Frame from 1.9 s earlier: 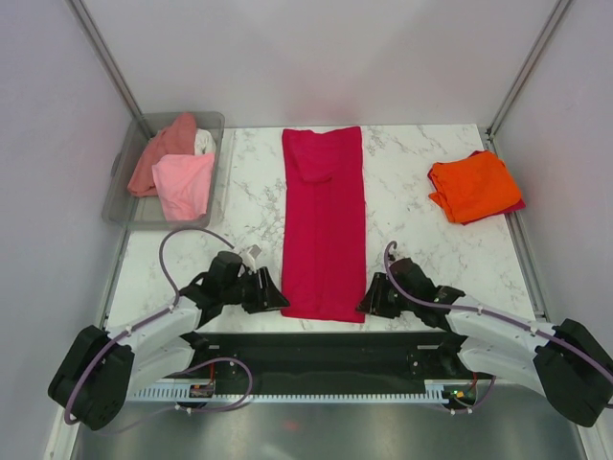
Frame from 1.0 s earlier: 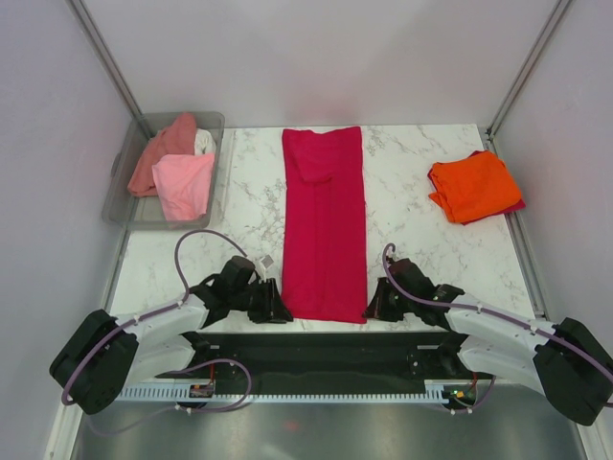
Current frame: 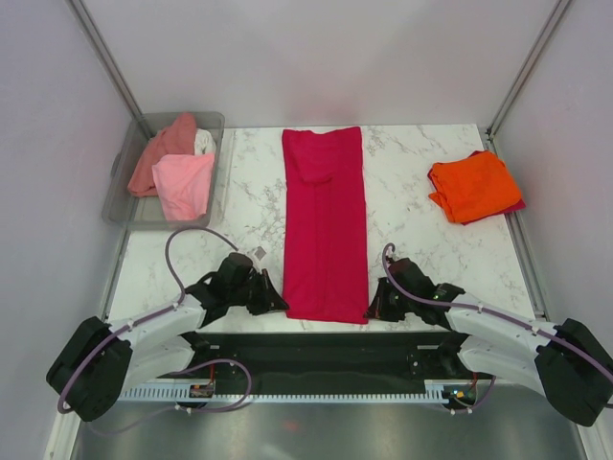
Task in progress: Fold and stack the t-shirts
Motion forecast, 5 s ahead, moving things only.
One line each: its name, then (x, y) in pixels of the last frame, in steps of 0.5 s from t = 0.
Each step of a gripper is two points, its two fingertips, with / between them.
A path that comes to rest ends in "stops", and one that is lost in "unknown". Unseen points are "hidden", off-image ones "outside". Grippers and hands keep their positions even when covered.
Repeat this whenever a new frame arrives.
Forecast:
crimson t-shirt: (325, 224) (325, 224) (325, 203) (325, 191) (325, 187) (325, 185) (325, 185) (325, 185) (325, 185) (325, 185) (324, 193)
robot's left gripper: (287, 307)/(287, 307) (287, 307)/(287, 307) (289, 258)/(289, 258) (293, 195)/(293, 195) (282, 182)/(300, 167) (271, 219)/(292, 206) (275, 246)/(290, 237) (279, 244)/(291, 237) (280, 241)/(293, 234) (288, 238)/(294, 235) (291, 244)/(291, 244)
robot's right gripper: (365, 317)/(365, 317) (365, 309)/(365, 309) (365, 258)/(365, 258) (364, 199)/(364, 199) (351, 170)/(372, 182) (365, 214)/(382, 221) (365, 237)/(376, 241) (363, 237)/(367, 238) (365, 236)/(365, 236) (365, 236)/(365, 236) (367, 240)/(367, 240)

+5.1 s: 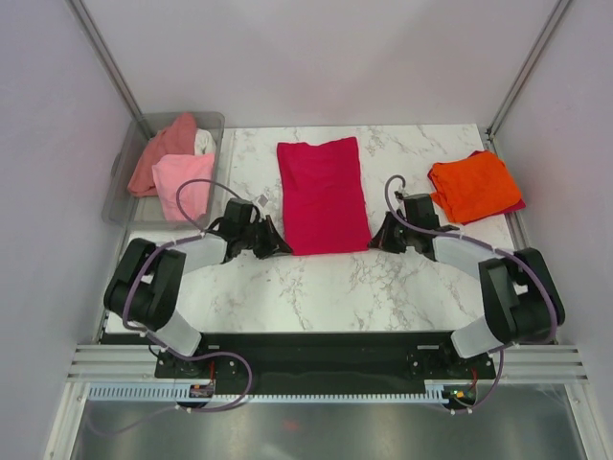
crimson t-shirt: (324, 198) (324, 232) (325, 239) (325, 229) (323, 222) stops
robot's left gripper: (291, 251)/(291, 251) (291, 287)/(291, 287) (291, 288)/(291, 288) (289, 245)/(289, 245) (277, 201)/(285, 192) (267, 208)/(287, 193) (265, 228)/(287, 219) stops
robot's right gripper: (369, 246)/(369, 246) (378, 270)/(378, 270) (384, 268)/(384, 268) (378, 217)/(378, 217) (349, 170)/(369, 176) (353, 189)/(375, 194) (357, 213)/(381, 219) (373, 206)/(396, 210) (410, 182)/(429, 182) (424, 197)/(437, 193) (448, 188)/(452, 187)

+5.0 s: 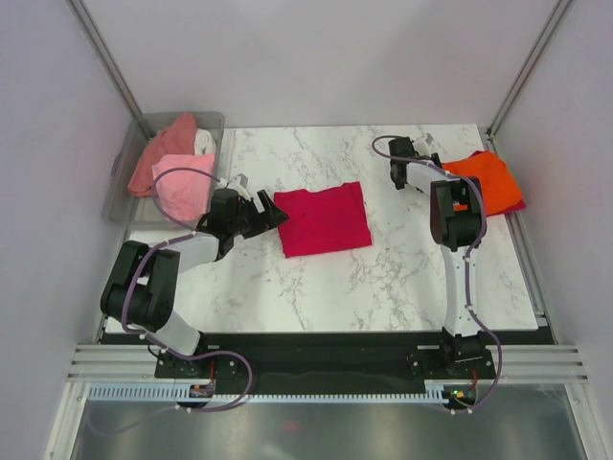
folded orange t-shirt: (474, 186) (453, 186) (433, 188) stops
folded dark pink t-shirt: (477, 188) (457, 188) (436, 189) stops
robot's left gripper: (267, 224)/(288, 216) (267, 225)/(287, 217) (265, 227)/(286, 218) (265, 225)/(287, 217) (268, 226)/(290, 217) (271, 218)/(289, 210) (270, 209)/(286, 202) (268, 204)/(283, 199) (270, 208)/(283, 203) (275, 202)/(282, 199) (274, 204)/(282, 201)
robot's right gripper: (445, 188)/(453, 186) (424, 191)/(424, 191) (373, 174)/(394, 172) (350, 189)/(373, 188) (345, 197)/(367, 199) (348, 193)/(367, 197) (351, 192)/(370, 193) (348, 187)/(360, 188) (345, 188)/(355, 188) (345, 189)/(348, 189) (346, 190)/(346, 190)

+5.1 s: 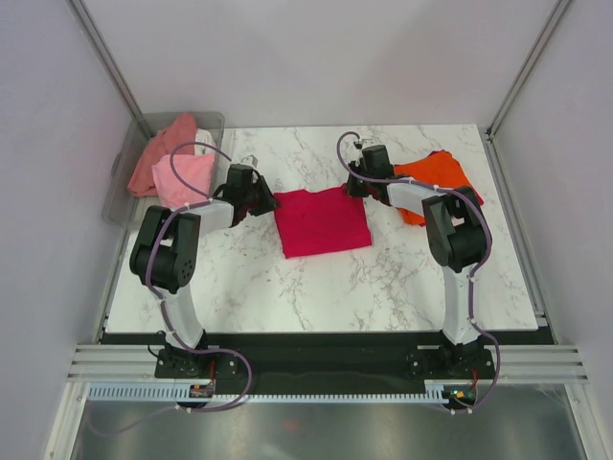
crimson t-shirt: (322, 220) (322, 223) (322, 222) (324, 220) (324, 220) (324, 220) (324, 221) (325, 221) (351, 209) (406, 197) (446, 182)
robot's left gripper: (277, 205)/(280, 204) (277, 203)/(277, 203) (280, 197)/(280, 197) (285, 192)/(291, 190) (273, 196)/(292, 189) (276, 210)/(294, 203) (283, 206)/(292, 202) (289, 202)/(289, 202) (313, 196)/(313, 196) (369, 193)/(369, 193) (419, 189)/(419, 189)
robot's right gripper: (346, 190)/(346, 190) (348, 187)/(348, 187) (356, 187)/(356, 187) (354, 179)/(369, 180) (357, 189)/(374, 192) (354, 188)/(367, 191) (355, 189)/(361, 190) (357, 191)/(357, 191) (381, 172)/(381, 172) (451, 157)/(451, 157) (483, 138)/(483, 138)

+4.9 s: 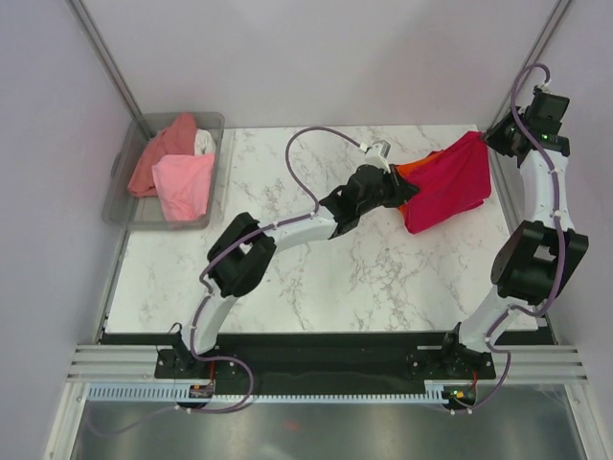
robot's left gripper: (418, 189)/(418, 189) (402, 168)/(405, 167) (365, 184)/(386, 175) (271, 161)/(288, 146) (275, 161)/(292, 149) (277, 161)/(293, 150) (276, 159)/(293, 148) (264, 158)/(283, 146) (257, 155)/(275, 142) (259, 156)/(277, 145) (261, 157)/(279, 146)
robot's right gripper: (484, 138)/(484, 138) (464, 135)/(465, 137) (439, 132)/(455, 145) (455, 101)/(478, 114) (434, 128)/(440, 138) (402, 160)/(403, 164) (403, 161)/(405, 167) (407, 186)/(410, 193) (412, 183)/(415, 189) (431, 181)/(432, 188) (443, 178)/(443, 184)

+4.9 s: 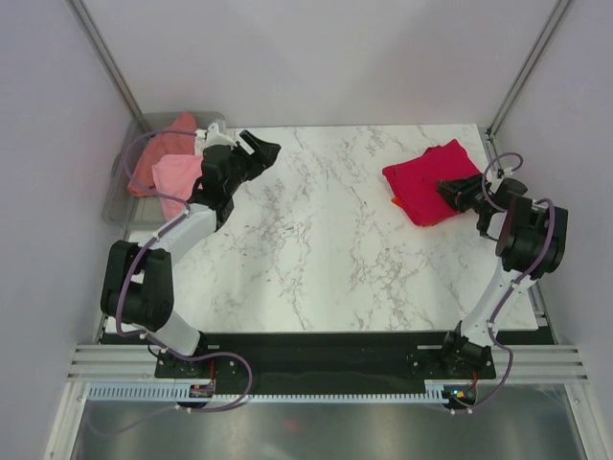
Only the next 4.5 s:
robot's left gripper: (261, 157)/(279, 146) (262, 158)/(279, 146) (260, 157)/(278, 145) (260, 157)/(278, 145) (260, 157)/(278, 145) (259, 156)/(277, 144) (249, 148)/(271, 137) (228, 177)/(253, 166) (219, 237)/(245, 230) (217, 250)/(244, 244)
robot's right gripper: (438, 183)/(438, 189) (450, 166)/(450, 171) (451, 161)/(450, 167) (432, 153)/(433, 159) (422, 143)/(424, 150) (395, 161)/(397, 167) (402, 145)/(406, 152) (419, 168)/(442, 175) (425, 233)/(450, 244) (432, 234)/(457, 247)

